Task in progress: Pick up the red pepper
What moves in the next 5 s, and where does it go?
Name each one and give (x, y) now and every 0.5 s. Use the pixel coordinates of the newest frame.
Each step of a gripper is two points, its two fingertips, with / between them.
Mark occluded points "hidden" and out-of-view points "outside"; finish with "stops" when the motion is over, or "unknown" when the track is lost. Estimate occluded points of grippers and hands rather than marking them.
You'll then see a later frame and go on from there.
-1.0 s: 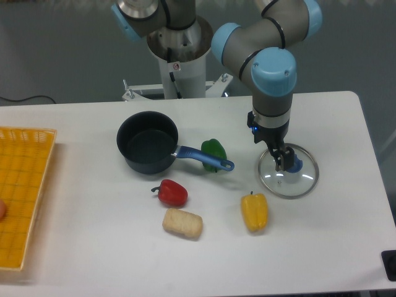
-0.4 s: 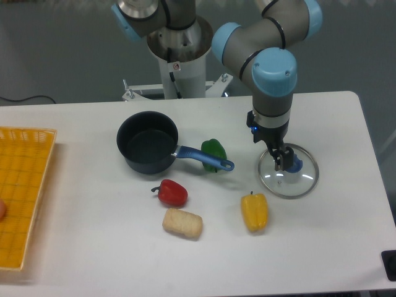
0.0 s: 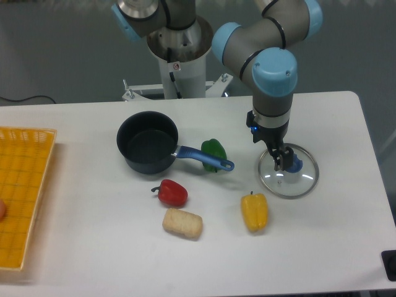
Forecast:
gripper: (277, 167)/(257, 142) (270, 172)/(247, 147) (233, 180)/(202, 163) (203, 185)/(173, 172) (196, 196)/(175, 172) (189, 208)/(178, 179) (179, 209)/(172, 178) (178, 202)/(174, 172) (177, 203)/(173, 173) (177, 204)/(172, 174) (175, 208)/(170, 178)

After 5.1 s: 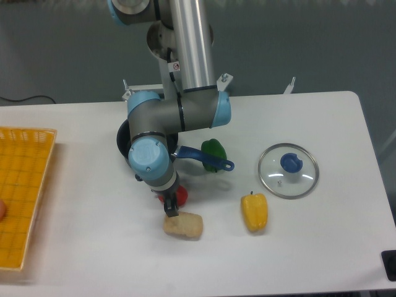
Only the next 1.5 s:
gripper: (175, 208)/(170, 178) (175, 204)/(172, 183) (175, 206)/(172, 187) (188, 193)/(181, 176)

